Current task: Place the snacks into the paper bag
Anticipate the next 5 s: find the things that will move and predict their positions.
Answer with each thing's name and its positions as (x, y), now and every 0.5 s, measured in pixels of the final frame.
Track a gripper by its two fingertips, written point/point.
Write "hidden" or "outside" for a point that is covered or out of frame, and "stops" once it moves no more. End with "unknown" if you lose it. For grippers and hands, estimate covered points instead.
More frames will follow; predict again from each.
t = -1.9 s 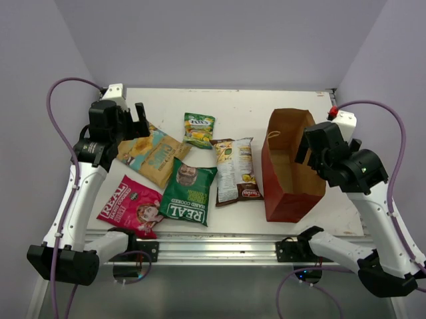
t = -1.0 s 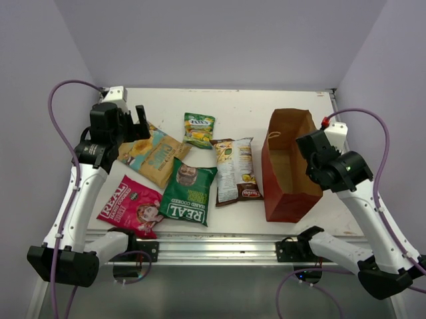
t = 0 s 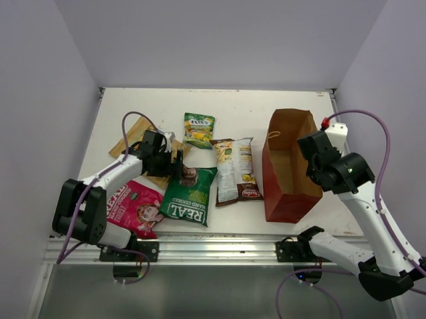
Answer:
green REAL chip bag: (188, 192) (188, 192) (224, 137) (281, 105) (290, 129) (291, 151) (291, 152) (291, 152) (291, 152) (292, 156) (285, 156)
red-brown paper bag: (292, 166) (292, 166) (292, 166) (292, 166) (291, 168) (289, 170) (288, 170) (288, 170) (288, 170) (288, 171) (286, 174)
robot's left gripper: (164, 175)/(183, 176) (180, 177)/(180, 177) (214, 113)/(214, 113) (297, 89)/(297, 89) (311, 103)/(311, 103) (299, 134)/(308, 138) (287, 125)/(303, 132) (267, 132)/(285, 136) (268, 136)/(286, 142) (283, 153)/(287, 154) (277, 152)/(277, 152)

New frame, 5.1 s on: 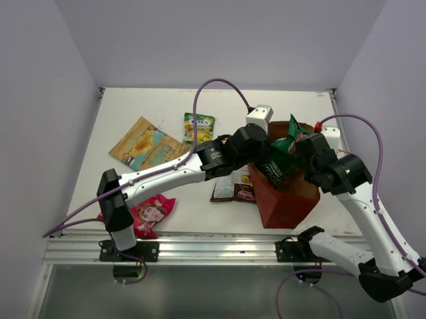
green REAL chip bag: (283, 156) (276, 166) (275, 167) (276, 167) (277, 166) (280, 168) (279, 168) stops
brown and white chip bag: (235, 169) (235, 169) (236, 169) (238, 169) (223, 144) (271, 110) (274, 109) (251, 99) (257, 80) (283, 93) (291, 130)
robot's left gripper: (272, 150)/(273, 150) (246, 130)/(273, 135) (198, 145)/(219, 142) (224, 164)/(234, 163) (221, 140)/(221, 140) (271, 104)/(271, 104) (274, 117)/(274, 117) (243, 95)/(243, 95) (255, 82)/(255, 82) (282, 98)/(282, 98) (289, 131)/(289, 131)

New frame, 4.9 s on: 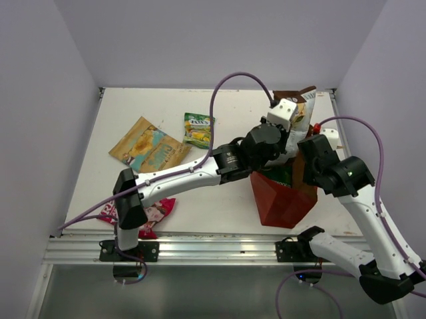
brown and white chip bag: (291, 128) (292, 151) (290, 159) (288, 162) (286, 162) (285, 162) (284, 162) stops
tan and teal chip bag: (150, 152) (150, 152) (150, 152) (150, 152) (151, 151) (151, 150) (150, 153) (150, 155) (150, 156) (151, 113) (237, 109)
robot's left gripper: (288, 128)/(288, 128) (289, 149)/(289, 149) (274, 150)/(298, 159) (144, 110)/(168, 102) (135, 154)/(155, 147) (151, 150)/(151, 150) (146, 149)/(147, 149) (131, 140)/(151, 133) (136, 139)/(136, 139) (148, 94)/(148, 94) (235, 44)/(235, 44)
robot's right gripper: (314, 176)/(314, 176) (314, 175)/(314, 175) (314, 176)/(314, 176) (313, 176)/(313, 176) (311, 175)/(311, 175) (311, 174)/(311, 174) (310, 174)/(310, 174) (309, 173)/(309, 173) (307, 171)/(307, 171) stops

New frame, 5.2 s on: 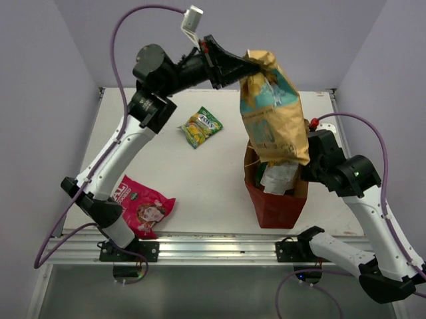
brown and white chip bag: (282, 161) (281, 162) (281, 165) (278, 164) (275, 164) stops
tan and teal chip bag: (274, 110) (268, 171) (266, 183) (265, 183) (267, 183) (267, 185) stops
pink REAL chip bag: (135, 207) (135, 207) (135, 207) (135, 207) (135, 207) (135, 208) (136, 208) (159, 175) (235, 148) (273, 151) (271, 164)
red-brown paper bag: (278, 173) (273, 176) (272, 178) (270, 177) (268, 176) stops
robot's left gripper: (257, 65)/(257, 65) (280, 147)/(280, 147) (286, 173)/(286, 173) (276, 178)/(276, 178) (191, 142)/(217, 141) (145, 200)/(166, 185) (130, 213)/(146, 197) (151, 182)/(151, 182) (226, 103)/(226, 103) (284, 151)/(284, 151) (276, 169)/(276, 169)

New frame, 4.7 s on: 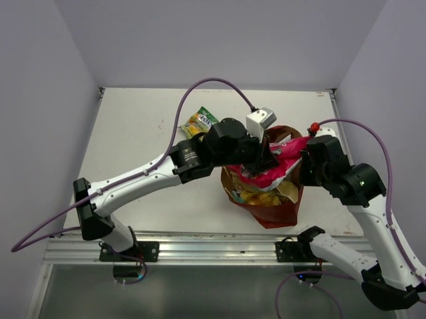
brown and white chip bag: (272, 165) (271, 163) (278, 160) (279, 159) (278, 159) (278, 159) (279, 159) (279, 159) hidden (290, 164) (288, 164)
tan and teal chip bag: (266, 187) (266, 188) (269, 179) (269, 178) (268, 178) (268, 178) (269, 179) (269, 179) (268, 179) hidden hidden
pink REAL chip bag: (270, 161) (272, 166) (278, 156) (278, 159) (274, 157) (272, 156) (273, 156) (273, 156) (273, 158) (281, 170) (284, 172)
green and yellow Fox's candy bag: (200, 127) (200, 127) (200, 127) (200, 127) (200, 127) (200, 127) (200, 128) (205, 111) (275, 119) (284, 159) (280, 170)
red-brown paper bag: (266, 176) (266, 175) (272, 172) (274, 172) (273, 172) (273, 172) (273, 172) (273, 172) (274, 173) (282, 177) (283, 178)
robot's left gripper: (278, 163)/(278, 163) (278, 170)/(278, 170) (281, 157)/(281, 157) (280, 162)/(282, 163) (261, 135)/(279, 144) (168, 119)/(189, 115) (187, 128)/(188, 128) (196, 110)/(196, 110) (260, 117)/(260, 117) (277, 168)/(277, 168) (259, 153)/(283, 166)
robot's right gripper: (302, 174)/(302, 174) (302, 173)/(302, 173) (308, 174)/(308, 174) (309, 175)/(309, 175) (309, 175)/(309, 175) (309, 175)/(309, 175) (307, 174)/(307, 174) (306, 173)/(306, 173) (306, 173)/(306, 173) (310, 176)/(310, 176) (310, 176)/(310, 176)

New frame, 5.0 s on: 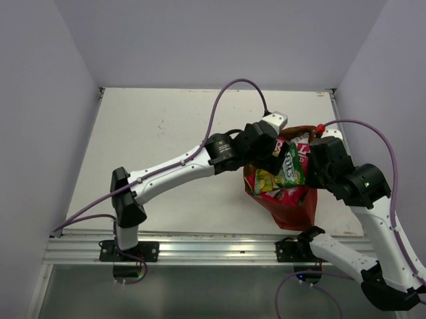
pink REAL chip bag: (284, 171) (284, 169) (283, 169) (272, 156) (249, 151) (216, 158) (211, 162) (212, 163) (213, 162) (214, 160) (217, 160)
green and yellow Fox's candy bag: (280, 170) (272, 169) (267, 166) (260, 152) (240, 152) (199, 166) (190, 171) (192, 171) (193, 168) (195, 165) (199, 161)
red-brown paper bag: (283, 177) (282, 177) (282, 176) (267, 167) (243, 165) (226, 172) (225, 172) (227, 172) stops
robot's left gripper: (258, 152)/(281, 165) (230, 158)/(253, 165) (245, 165)/(245, 165) (245, 154)/(245, 154) (215, 144)/(215, 144) (206, 132)/(206, 132) (196, 151)/(196, 151) (160, 176)/(165, 174) (176, 173)/(189, 167) (183, 173)/(191, 170) (189, 170)/(189, 170)
robot's right gripper: (310, 176)/(310, 176) (309, 175)/(309, 175) (308, 174)/(308, 174) (305, 171)/(305, 171) (276, 157)/(276, 157) (243, 148)/(243, 148) (238, 165)/(238, 165) (240, 164)/(240, 164) (243, 164)/(243, 164) stops

